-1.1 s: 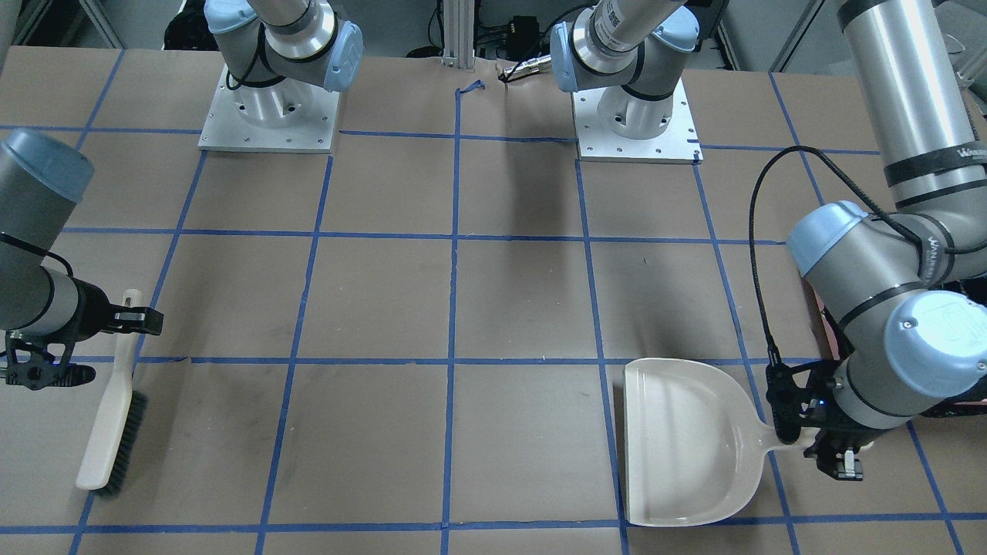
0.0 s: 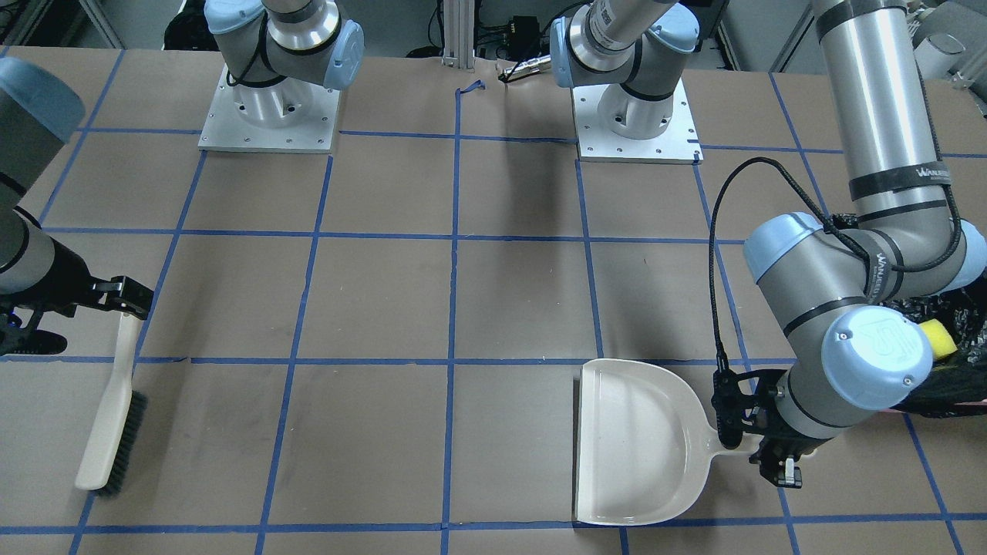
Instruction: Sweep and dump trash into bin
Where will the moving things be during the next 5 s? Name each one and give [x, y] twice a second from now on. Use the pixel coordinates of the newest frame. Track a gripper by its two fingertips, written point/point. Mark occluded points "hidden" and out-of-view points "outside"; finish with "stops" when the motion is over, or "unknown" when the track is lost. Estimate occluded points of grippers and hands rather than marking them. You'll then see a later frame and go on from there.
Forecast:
robot's left gripper: [752, 462]/[749, 439] [740, 464]/[738, 442] [733, 466]/[730, 444] [732, 467]/[730, 442] [747, 481]/[738, 415] [739, 446]/[704, 380] [717, 377]/[648, 331] [702, 258]/[623, 243] [670, 193]/[597, 187] [667, 180]/[595, 175] [668, 176]/[596, 171]
robot's right gripper: [152, 308]/[81, 306] [217, 264]/[140, 261] [266, 230]/[187, 228] [275, 216]/[195, 215] [277, 209]/[198, 209] [292, 194]/[214, 197] [293, 187]/[216, 190] [289, 187]/[212, 189] stops

